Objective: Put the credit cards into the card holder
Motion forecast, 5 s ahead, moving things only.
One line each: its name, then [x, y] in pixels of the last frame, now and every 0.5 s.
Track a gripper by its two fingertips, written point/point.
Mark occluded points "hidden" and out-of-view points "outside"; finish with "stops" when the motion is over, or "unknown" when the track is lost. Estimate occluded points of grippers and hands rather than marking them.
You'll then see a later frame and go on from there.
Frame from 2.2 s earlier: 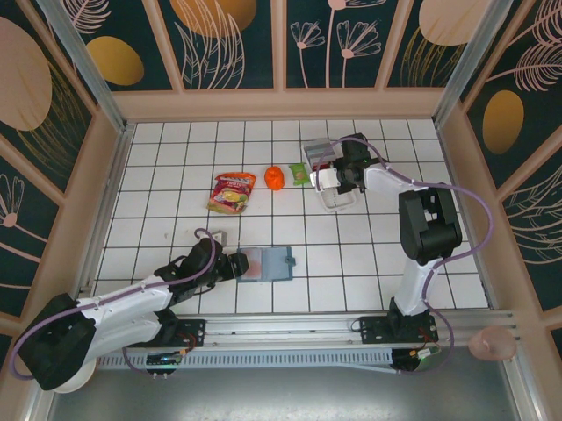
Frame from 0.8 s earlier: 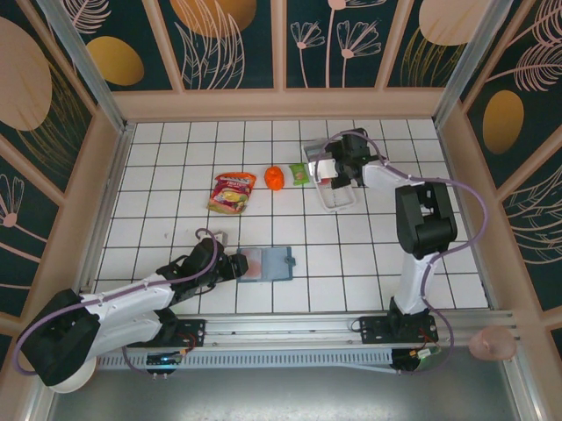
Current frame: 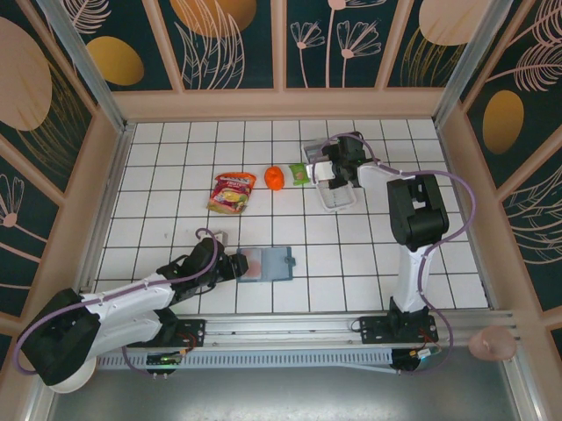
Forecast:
white card with red circles: hidden hidden hidden hidden hidden hidden [285, 224] [279, 238] [271, 257] stops
robot's right gripper: [329, 178]/[324, 155] [328, 176]/[325, 157] [328, 173]/[326, 160] [329, 169]/[328, 163] [330, 170]/[330, 169] [321, 175]/[321, 175] [302, 187]/[303, 187] [272, 250]/[272, 250] [271, 263]/[271, 263] stops

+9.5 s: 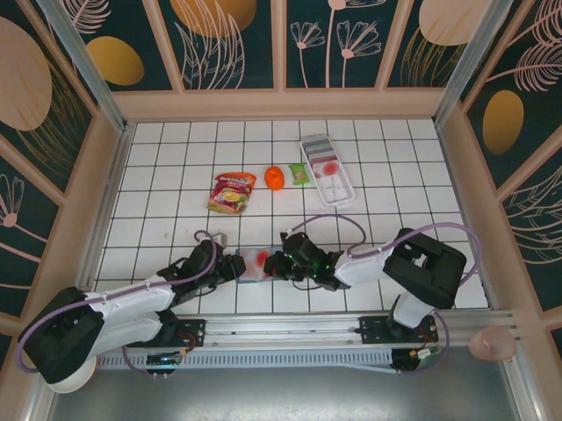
white card with red circles: [263, 262] [263, 261] [262, 261] [261, 261] [262, 262] [261, 263] [259, 264] [258, 264] [257, 264] [254, 264] [252, 265]
robot's right gripper: [265, 267]/[265, 267] [265, 264]/[265, 264] [262, 265]/[263, 265] [262, 266]/[262, 266] [259, 264]/[273, 267] [265, 265]/[275, 265] [254, 262]/[261, 263] [259, 261]/[269, 261] [258, 263]/[267, 263] [252, 262]/[260, 262] [253, 262]/[260, 262]

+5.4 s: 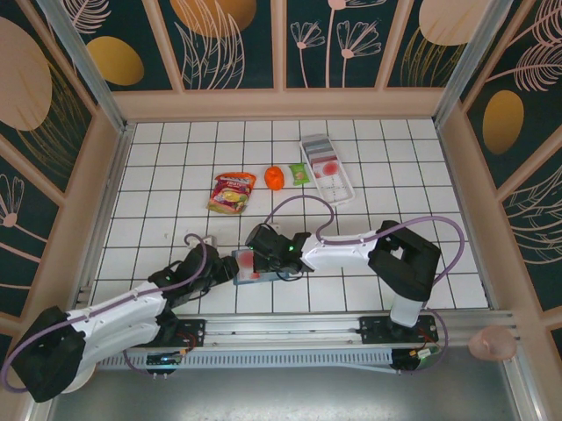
robot's left gripper: [225, 268]/[235, 265] [225, 268]/[235, 265] [226, 268]/[235, 264] [226, 267]/[236, 264] [227, 267]/[236, 264] [227, 267]/[238, 264] [231, 268]/[241, 264] [250, 254]/[258, 251] [258, 255]/[264, 252] [268, 257]/[273, 255] [270, 255]/[271, 255]
robot's right gripper: [262, 261]/[263, 261] [261, 263]/[261, 263] [254, 266]/[255, 266] [254, 265]/[255, 265] [278, 259]/[279, 259] [279, 260]/[280, 260] [277, 260]/[278, 260] [277, 260]/[278, 260] [283, 255]/[283, 255] [298, 253]/[307, 253] [290, 262]/[299, 261]

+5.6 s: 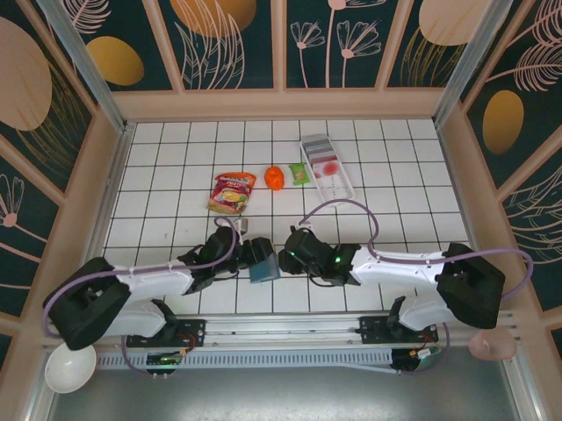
robot's left gripper: [263, 251]/[273, 246] [243, 242]/[247, 241] [241, 264]/[251, 262] stops
robot's right gripper: [283, 258]/[294, 257] [281, 256]/[292, 255] [279, 253]/[291, 252] [274, 253]/[286, 252] [272, 255]/[282, 253] [275, 256]/[276, 256] [269, 258]/[269, 258] [268, 259]/[269, 259] [270, 257]/[270, 257] [271, 252]/[272, 252] [268, 251]/[269, 252]

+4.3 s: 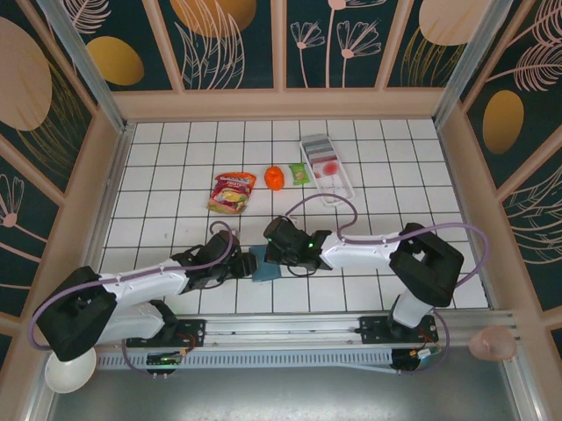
blue card holder: [265, 263] [265, 263] [265, 263] [265, 263] [265, 263] [264, 262] [264, 262] [259, 264] [251, 267] [245, 269] [244, 270]
robot's left gripper: [241, 266]/[254, 264] [241, 267]/[254, 264] [242, 266]/[254, 264] [242, 266]/[254, 264] [243, 266]/[254, 264] [243, 266]/[254, 264] [243, 266]/[253, 264] [243, 265]/[252, 263] [227, 259]/[235, 255] [200, 260]/[208, 253] [192, 247]/[199, 240]
robot's right gripper: [272, 253]/[272, 253] [270, 252]/[271, 252] [265, 254]/[265, 254] [263, 256]/[263, 257] [264, 256]/[264, 256] [264, 255]/[264, 255] [263, 254]/[264, 254] [263, 255]/[263, 255] [255, 260]/[256, 260] [244, 265]/[245, 265] [245, 266]/[245, 266]

